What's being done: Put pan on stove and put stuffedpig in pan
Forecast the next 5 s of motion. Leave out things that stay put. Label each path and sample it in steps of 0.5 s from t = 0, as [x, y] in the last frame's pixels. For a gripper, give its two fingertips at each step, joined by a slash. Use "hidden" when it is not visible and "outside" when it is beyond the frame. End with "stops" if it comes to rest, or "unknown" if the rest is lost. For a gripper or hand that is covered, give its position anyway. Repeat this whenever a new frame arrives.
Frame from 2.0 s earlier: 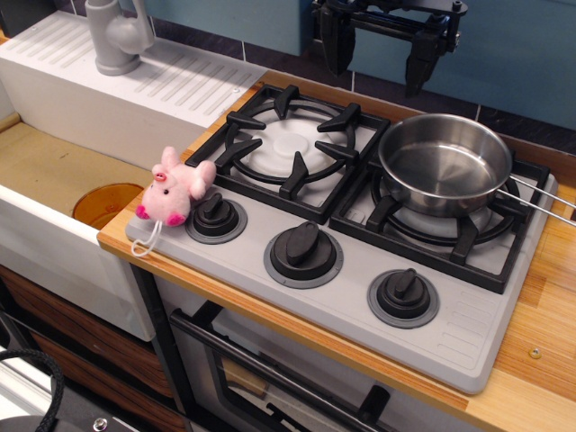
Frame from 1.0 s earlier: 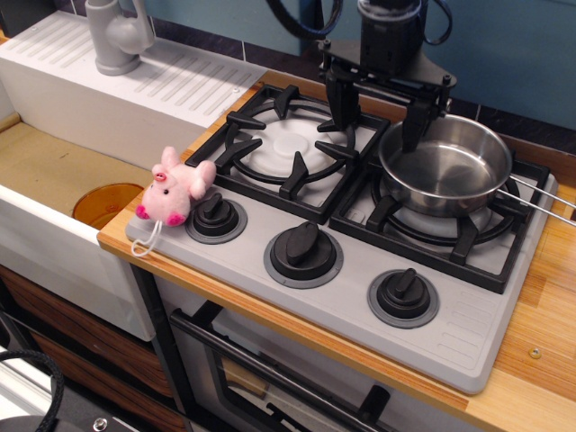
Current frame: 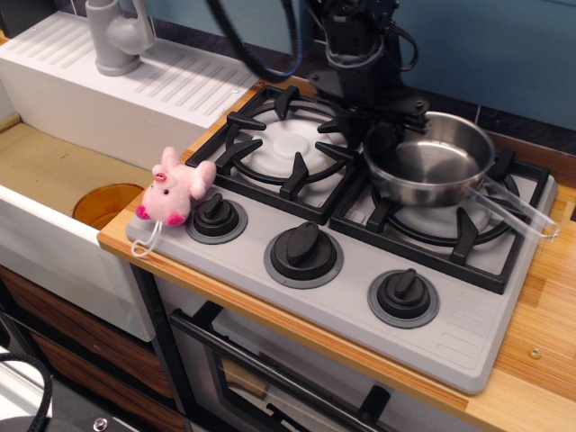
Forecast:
steel pan with wire handle: [433, 162] [433, 155] [414, 136] [374, 92] [309, 82] [292, 115] [284, 134] stops
black robot gripper: [355, 151]/[377, 162] [363, 141]/[378, 152] [344, 110]/[362, 114] [309, 64]/[327, 71] [250, 54]/[266, 61] [236, 76]/[257, 87] [221, 75]/[272, 102] [221, 52]/[270, 83] [221, 38]/[268, 71] [159, 59]/[212, 93] [114, 121]/[167, 159]

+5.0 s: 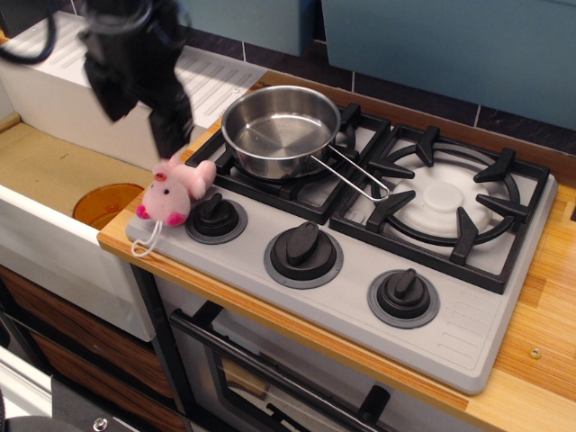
pink stuffed pig: [175, 190] [175, 190] [175, 190] [167, 192] [159, 193] [159, 88] [219, 41] [252, 55] [292, 131] [285, 131] [277, 130]
black robot gripper: [114, 121]/[167, 159] [122, 156]/[174, 196] [147, 169]/[195, 210] [151, 178]/[189, 210] [155, 187]/[183, 210] [157, 87]/[186, 110] [219, 43]/[246, 62] [242, 48]/[277, 78] [231, 55]/[286, 93] [257, 46]/[316, 78] [282, 37]/[346, 64]

